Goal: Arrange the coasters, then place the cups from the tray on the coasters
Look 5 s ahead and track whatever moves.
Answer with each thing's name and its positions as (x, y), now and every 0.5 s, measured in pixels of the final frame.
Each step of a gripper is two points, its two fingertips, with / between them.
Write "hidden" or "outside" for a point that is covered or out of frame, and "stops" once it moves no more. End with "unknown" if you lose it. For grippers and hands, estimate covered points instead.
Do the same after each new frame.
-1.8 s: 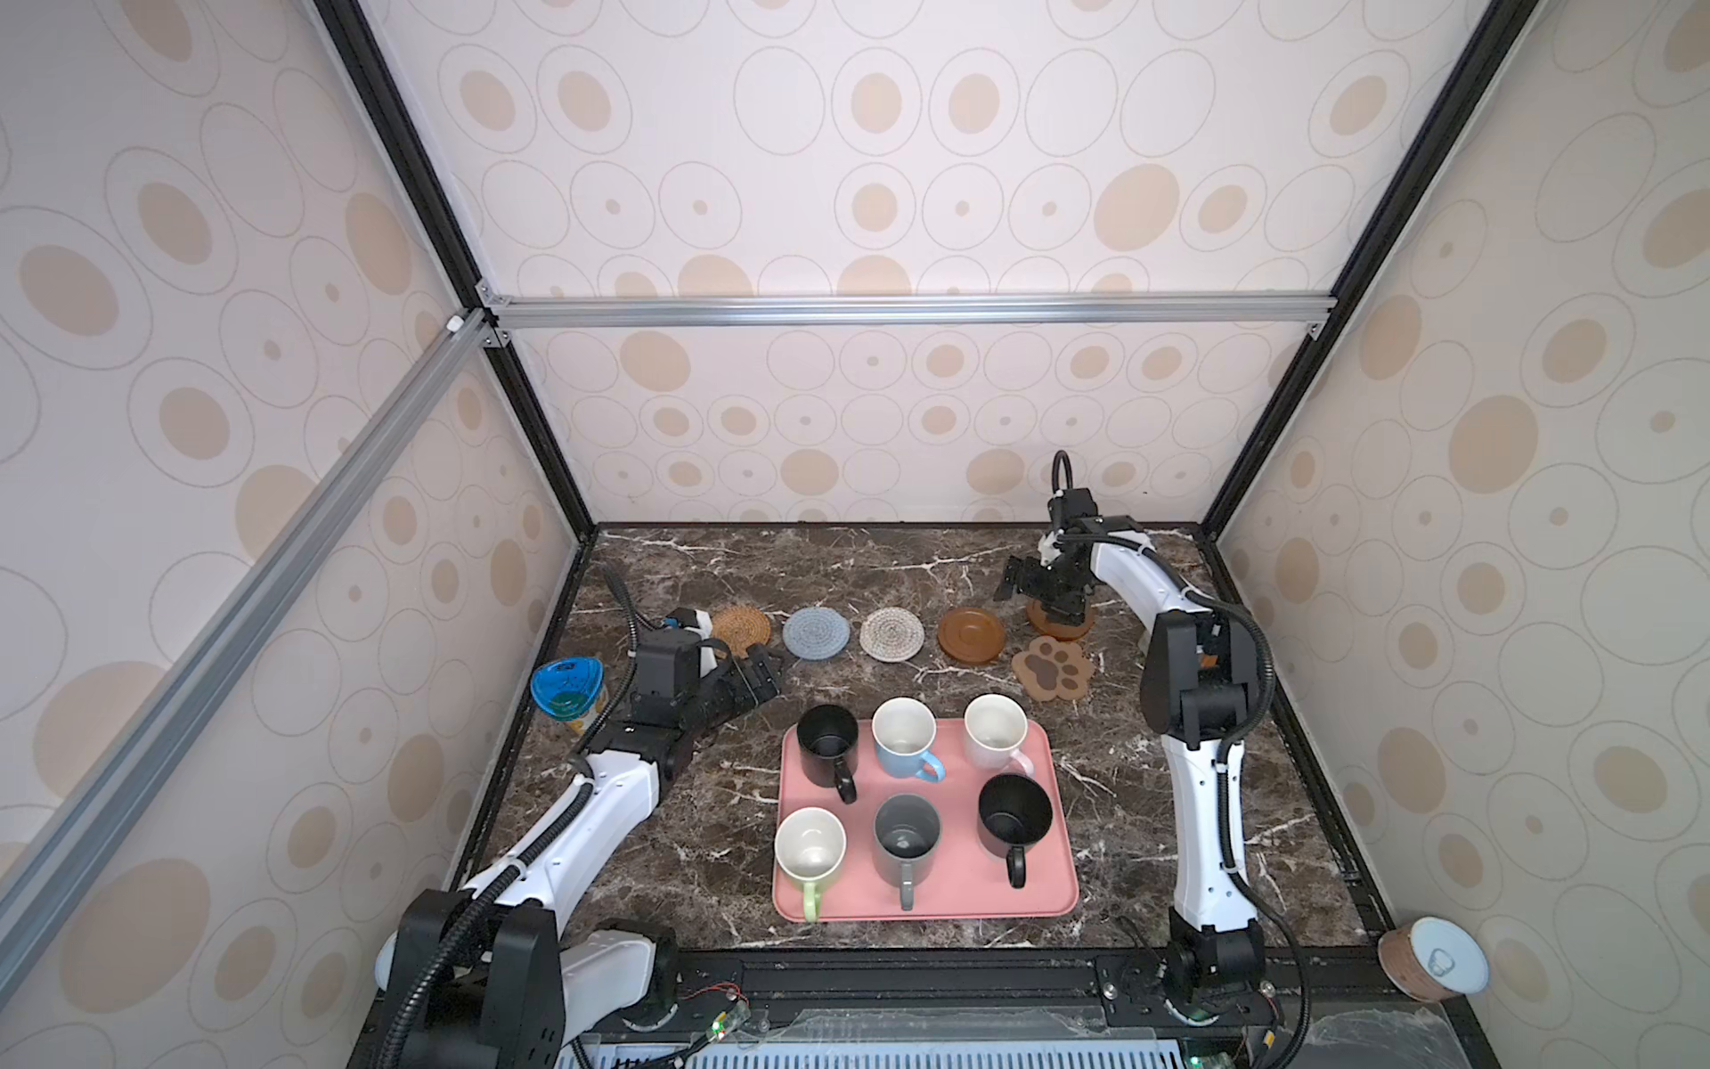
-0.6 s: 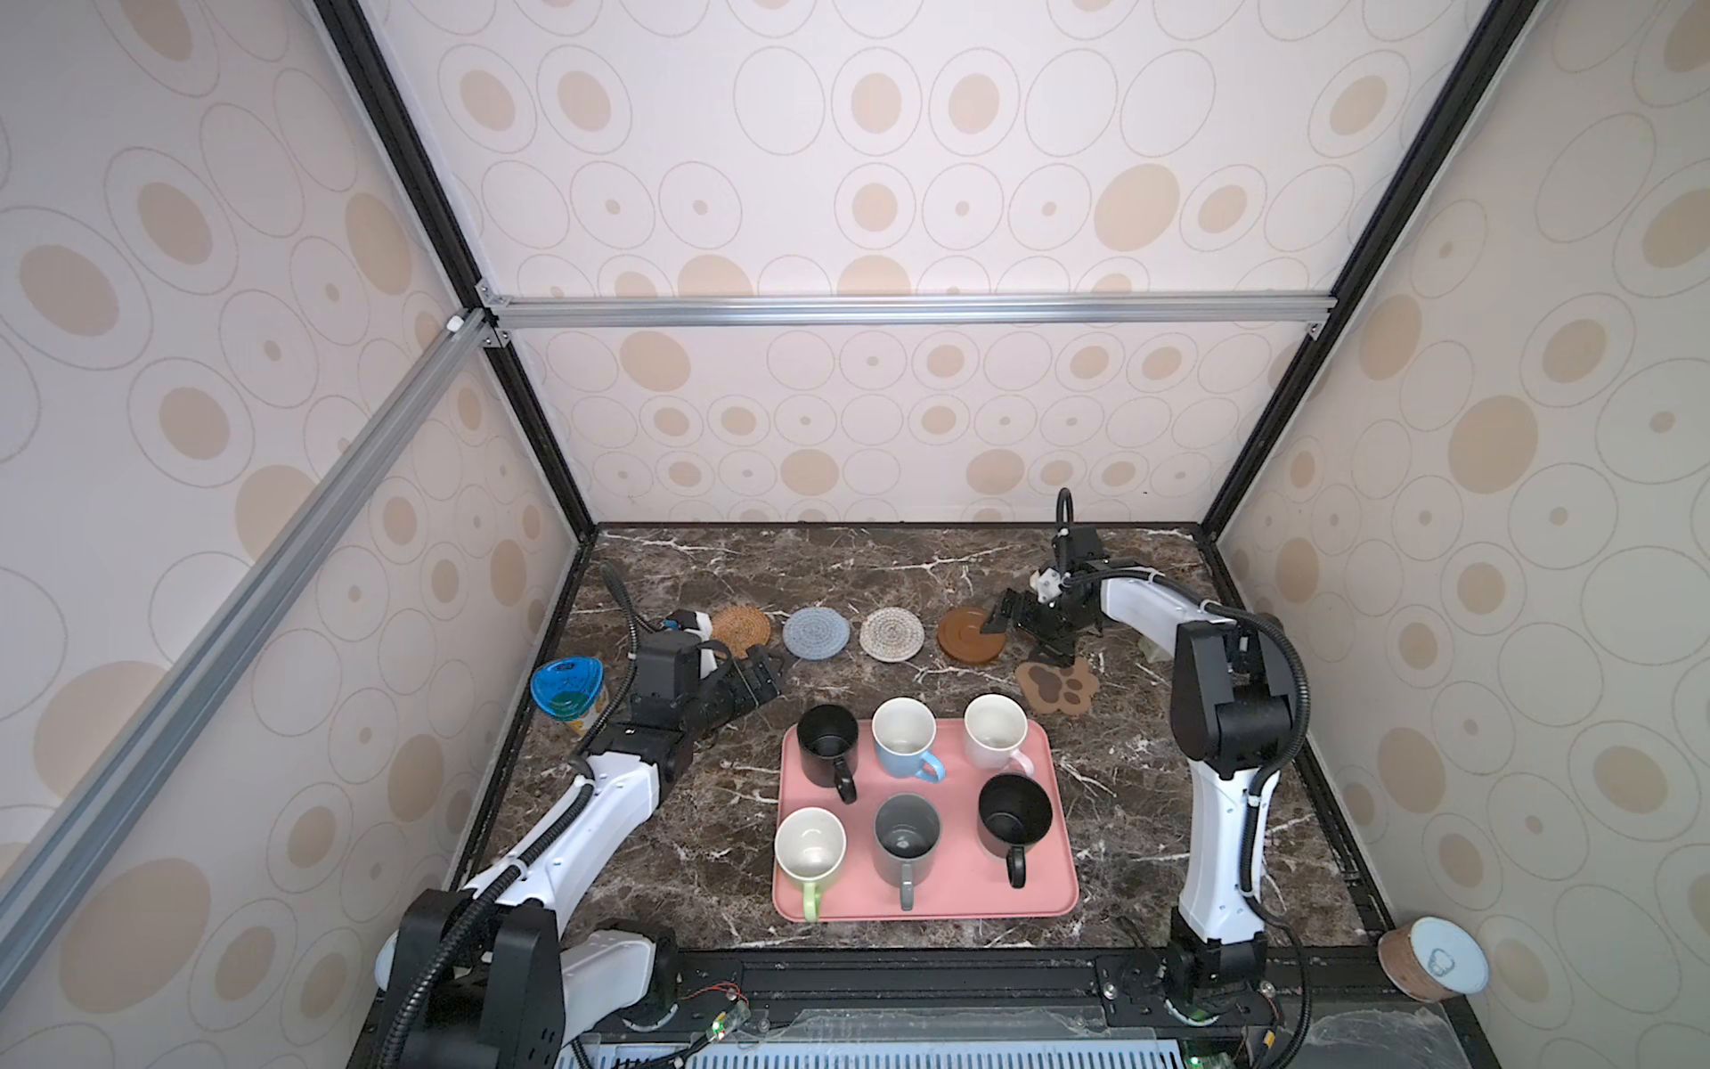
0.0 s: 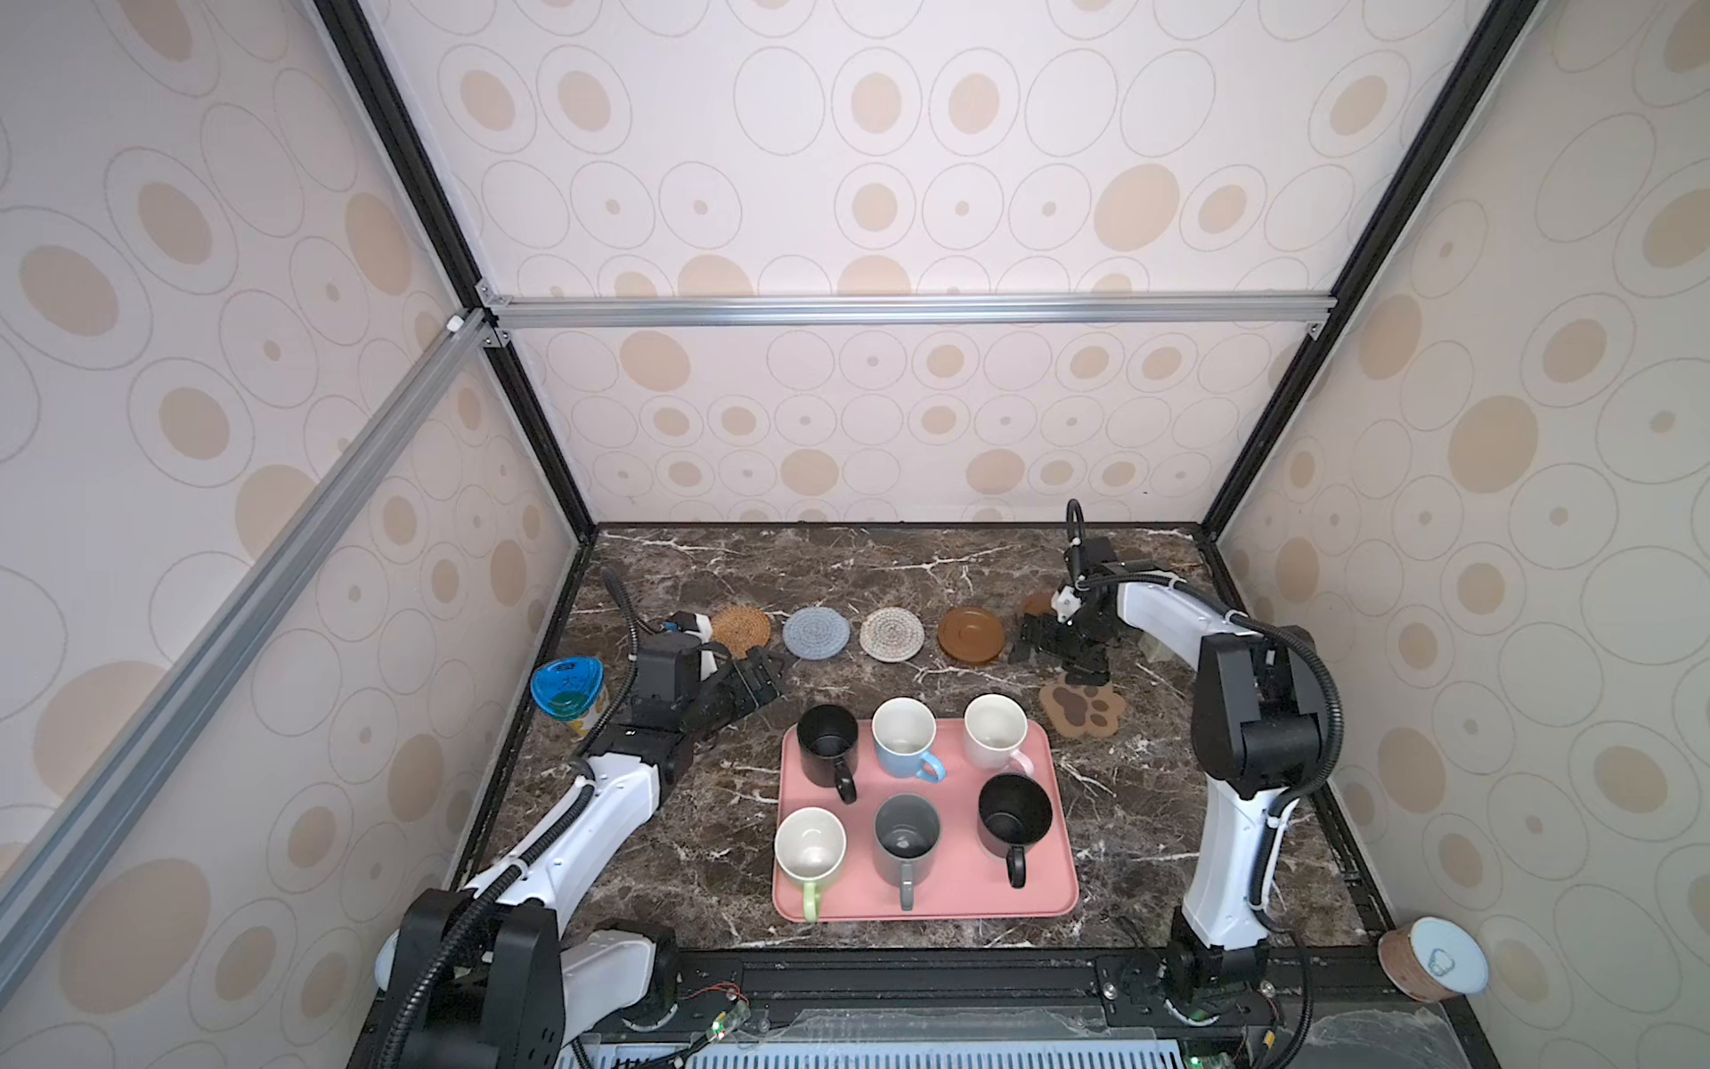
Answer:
robot's left gripper: (736, 690)/(786, 661) (736, 688)/(786, 660) (735, 686)/(785, 657) (736, 692)/(786, 662) (736, 692)/(786, 662) (736, 690)/(787, 660) (736, 690)/(787, 660) (741, 663)/(797, 641) (786, 649)/(843, 637) (784, 667)/(840, 655) (780, 674)/(837, 661)
robot's right gripper: (1013, 655)/(1066, 673) (996, 576)/(1042, 597) (994, 593)/(1040, 614) (997, 616)/(1044, 634) (998, 617)/(1045, 636) (1016, 608)/(1068, 626) (1019, 697)/(1073, 719) (1018, 681)/(1070, 704) (1014, 650)/(1065, 673) (999, 611)/(1044, 634) (992, 607)/(1034, 631)

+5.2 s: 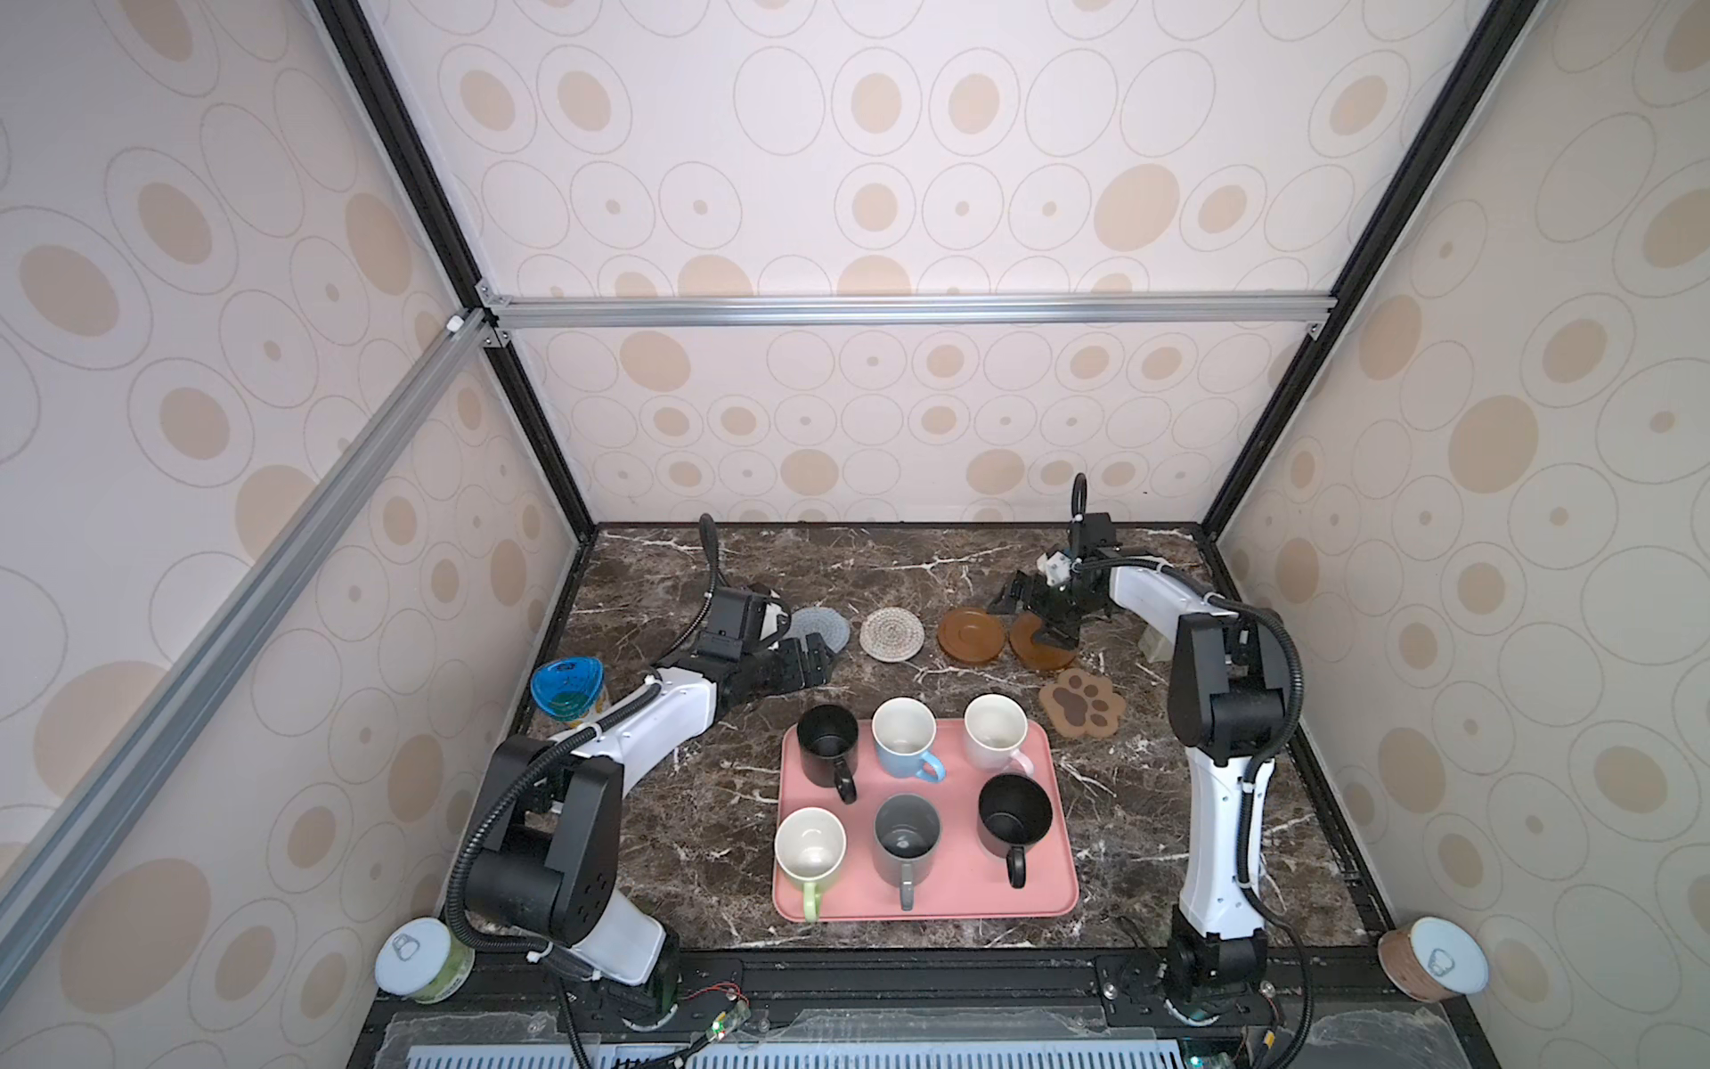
robot's left gripper: (780, 675)/(837, 661) (778, 672)/(835, 658) (778, 676)/(834, 661) (776, 680)/(833, 665) (776, 680)/(833, 664) (776, 680)/(833, 664) (777, 678)/(833, 663) (829, 633)/(883, 624) (896, 630)/(946, 627) stops
robot's right gripper: (991, 606)/(1032, 630) (989, 603)/(1030, 628) (955, 591)/(993, 614) (927, 600)/(963, 622) (922, 599)/(956, 622) (918, 597)/(952, 621) (917, 597)/(952, 621) (970, 550)/(1011, 571) (1020, 669)/(1071, 689) (1029, 679)/(1081, 699) (1031, 688)/(1083, 709)

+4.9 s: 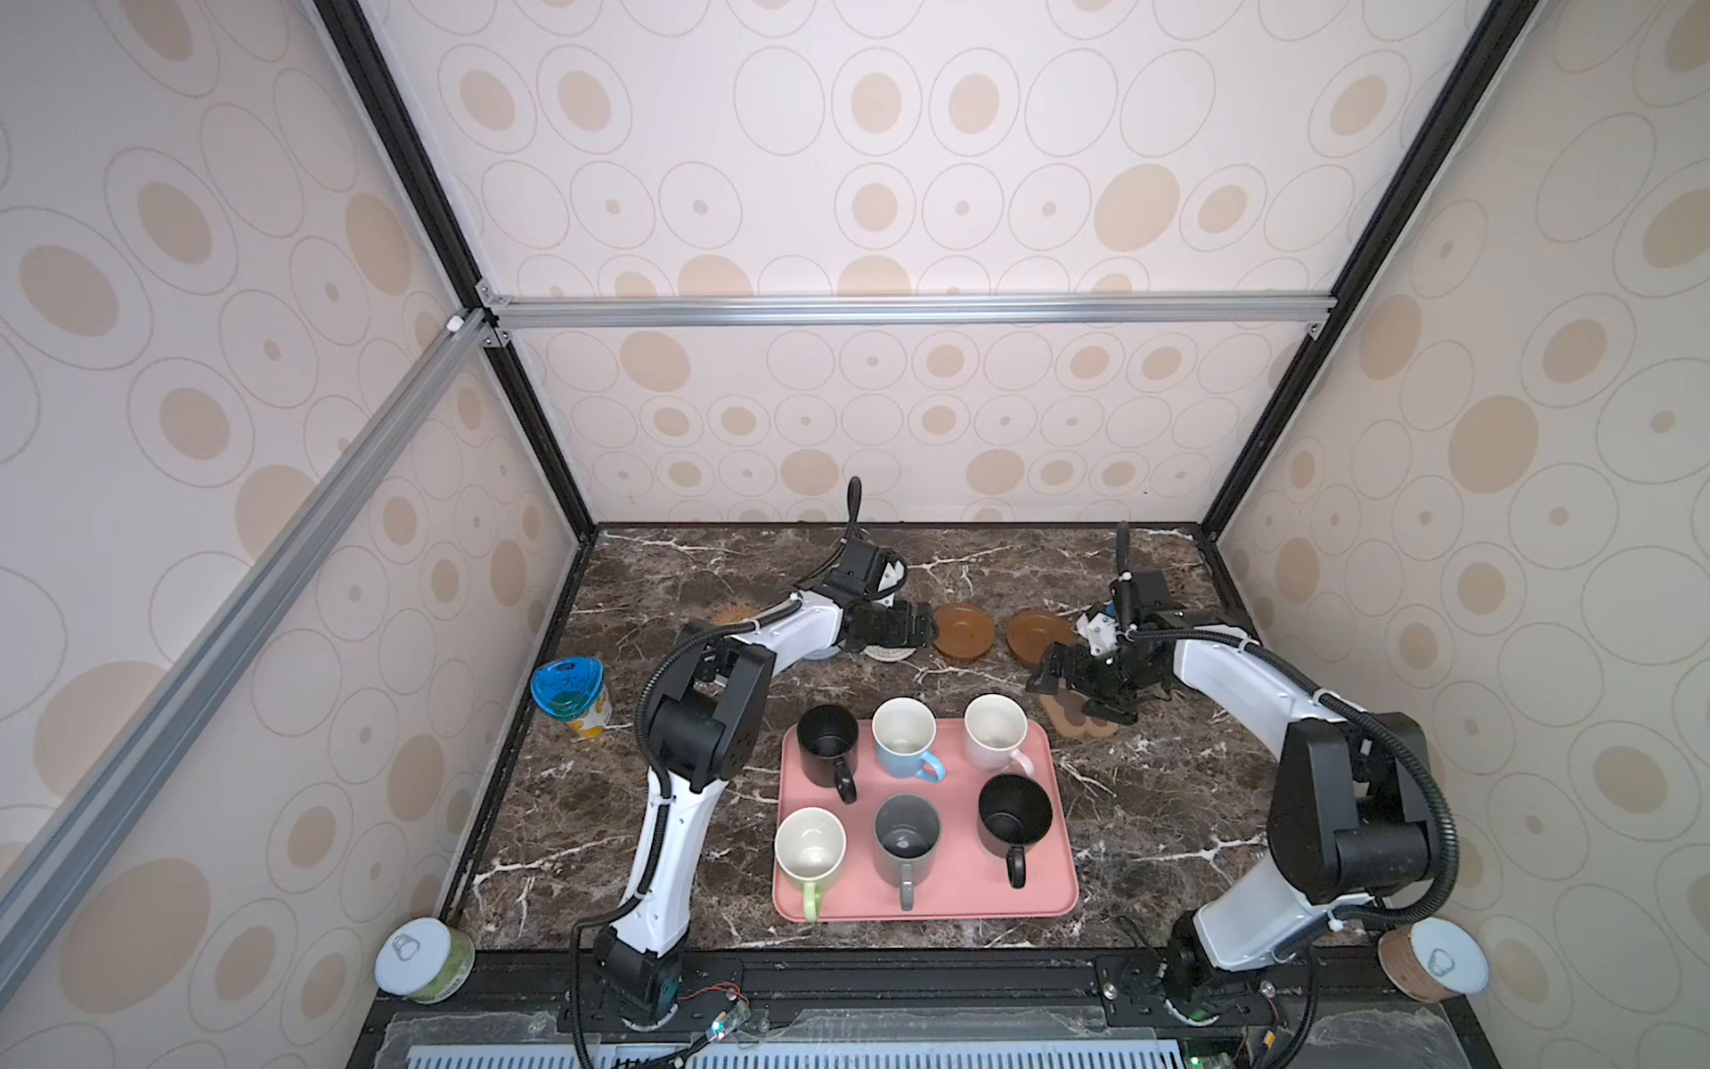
paw-shaped cork coaster: (1079, 706) (1085, 708) (1085, 706) (1088, 704) (1093, 703) (1106, 701) (1111, 700) stops
robot's left gripper: (885, 634)/(938, 633) (884, 622)/(937, 620) (858, 602)/(913, 597) (830, 611)/(886, 604) (822, 622)/(878, 614) stops
robot's right gripper: (1031, 684)/(1083, 704) (1026, 702)/(1075, 729) (1019, 694)/(1063, 725) (1019, 681)/(1061, 714) (1002, 676)/(1043, 710) (1025, 693)/(1073, 724) (1053, 706)/(1108, 734) (1057, 678)/(1112, 701) (1071, 685)/(1129, 708) (1081, 718)/(1143, 735) (1079, 697)/(1136, 709)

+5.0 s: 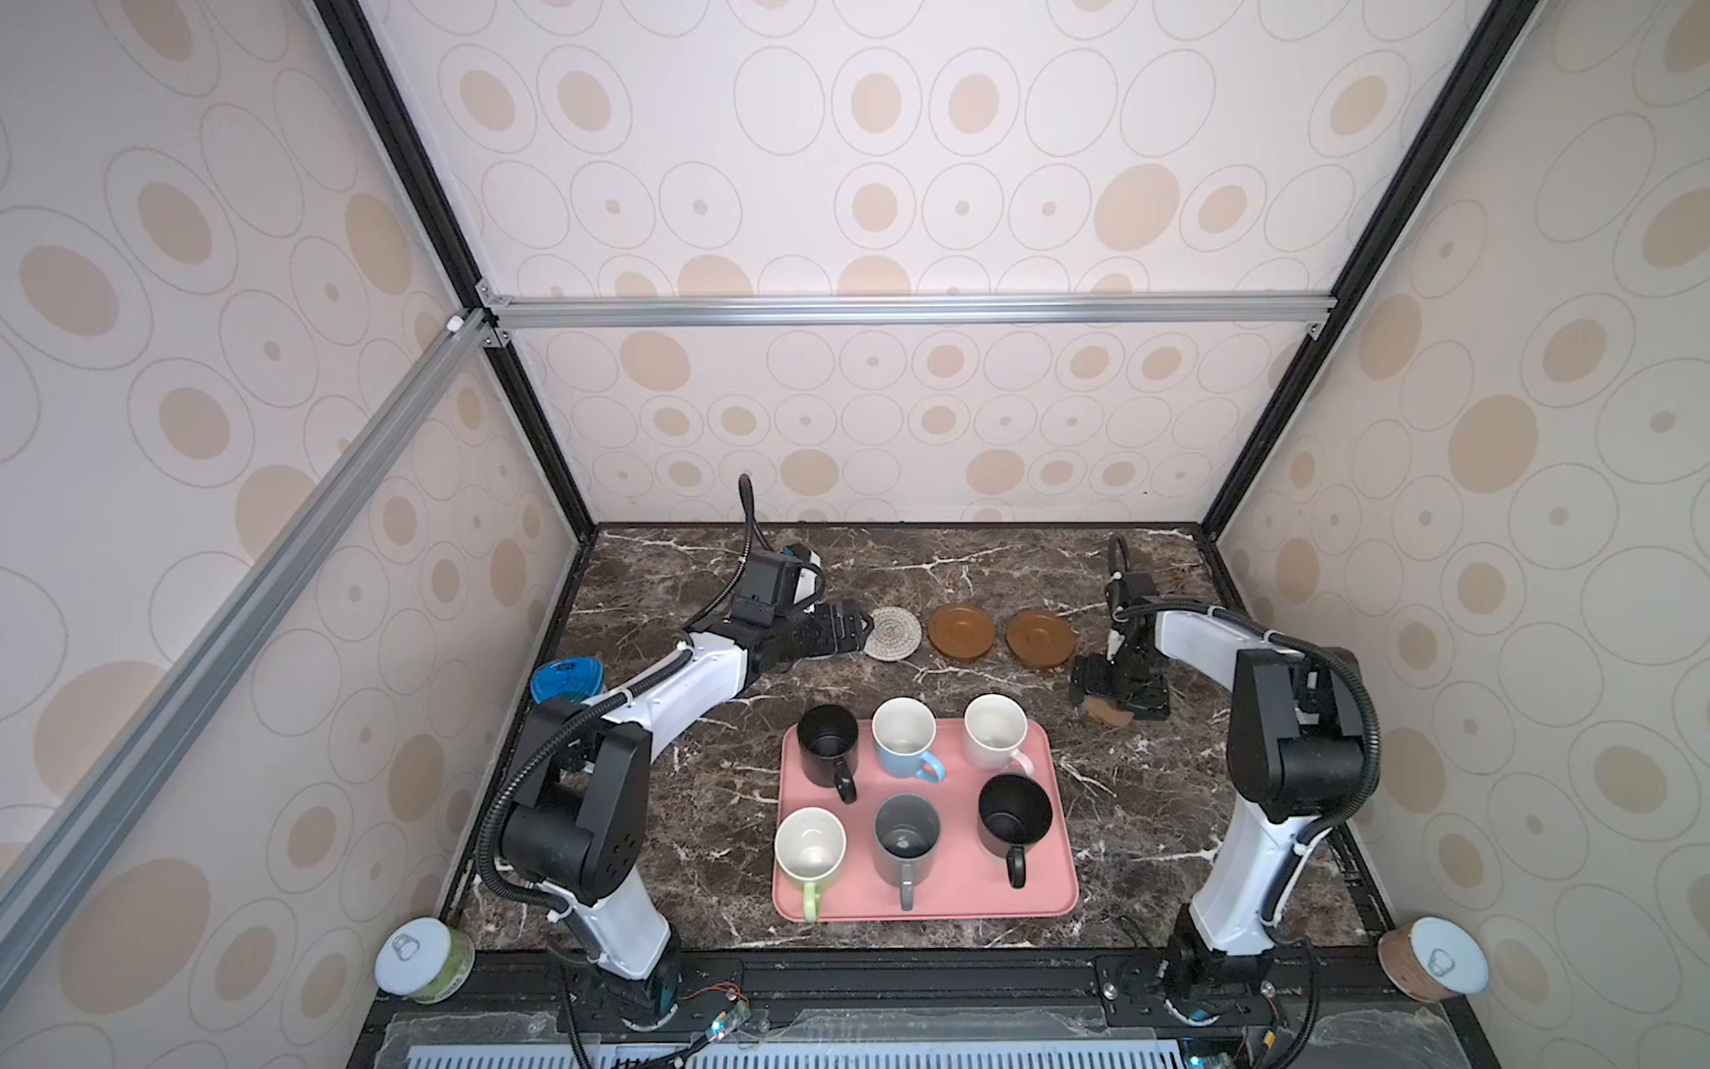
paw-shaped cork coaster: (1117, 692) (1111, 673) (1108, 660) (1104, 648) stops
robot's right gripper: (1079, 697)/(1136, 709) (1074, 677)/(1127, 688) (1072, 664)/(1123, 674) (1069, 650)/(1120, 660) (1066, 651)/(1122, 661) (1045, 609)/(1095, 626) (992, 600)/(1032, 618) (963, 601)/(1000, 619) (974, 616)/(1013, 633) stops

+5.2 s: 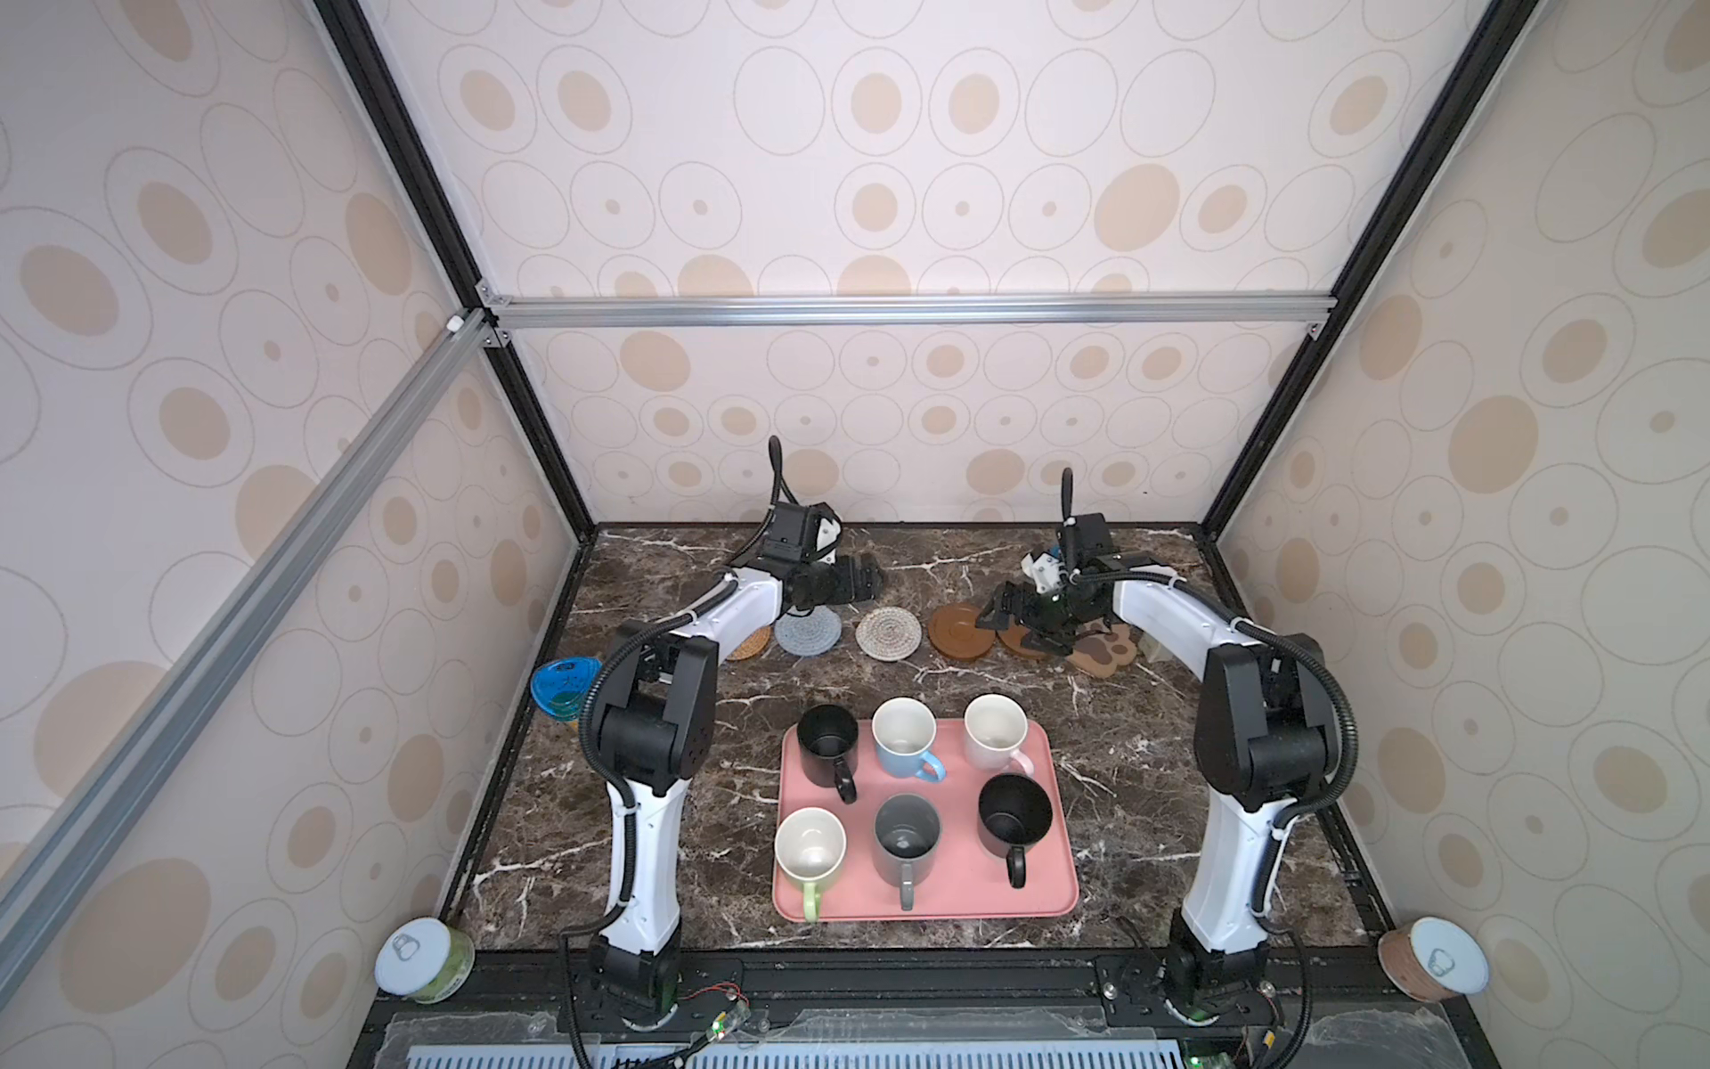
robot's left gripper: (839, 588)/(890, 581) (899, 618)/(949, 615) (892, 625)/(942, 623) (889, 623)/(939, 620) (882, 594)/(932, 589) (816, 635)/(868, 623) (805, 644)/(857, 632) stops
robot's right gripper: (979, 620)/(1021, 637) (982, 626)/(1025, 644) (984, 631)/(1027, 649) (984, 627)/(1026, 645) (964, 589)/(1001, 611) (942, 593)/(976, 616) (916, 591)/(949, 614) (901, 596)/(934, 618) stops

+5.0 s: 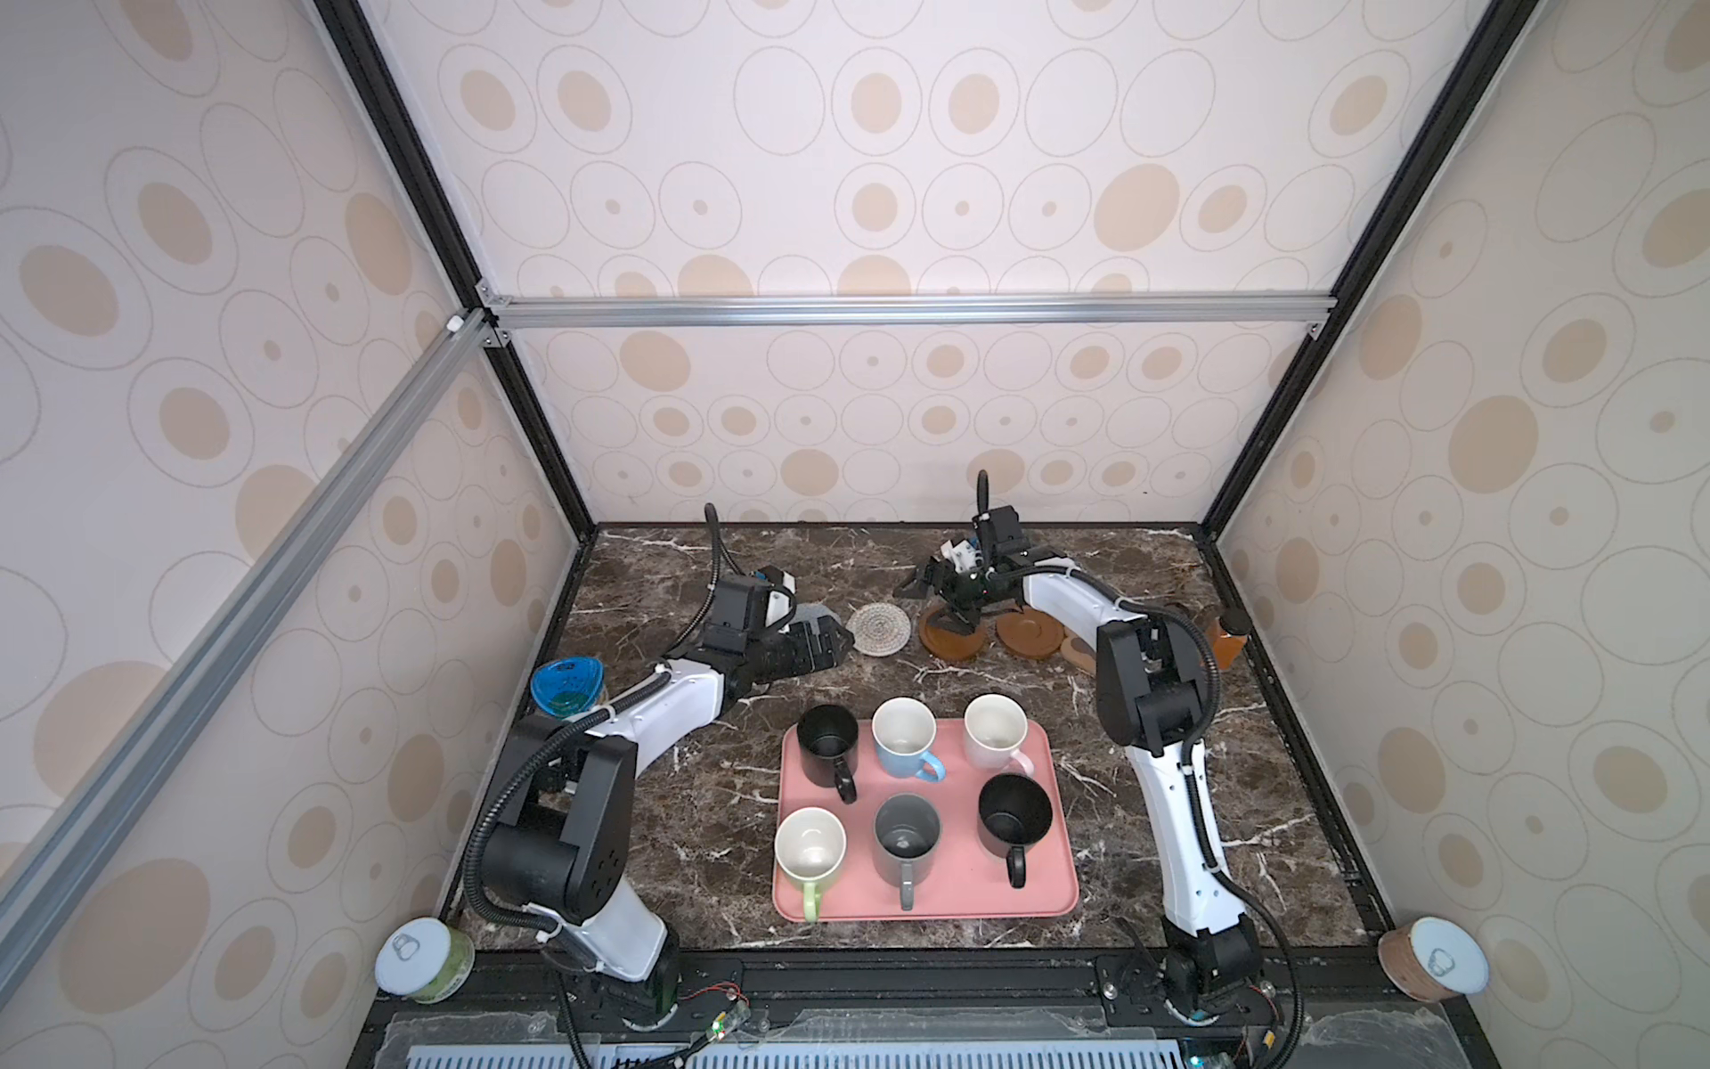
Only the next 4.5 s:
robot's left gripper: (799, 652)/(852, 639) (798, 650)/(851, 637) (796, 647)/(849, 634) (795, 645)/(848, 632) (794, 645)/(847, 632) (794, 645)/(847, 632) (793, 645)/(846, 632) (789, 638)/(843, 624) (763, 618)/(821, 602) (744, 631)/(804, 613)
robot's right gripper: (895, 590)/(926, 615) (894, 588)/(925, 613) (939, 567)/(970, 593) (997, 595)/(1035, 621) (988, 599)/(1024, 624) (981, 598)/(1015, 623) (982, 597)/(1015, 622) (1014, 556)/(1062, 573) (1074, 643)/(1138, 653) (1036, 740)/(1101, 742)

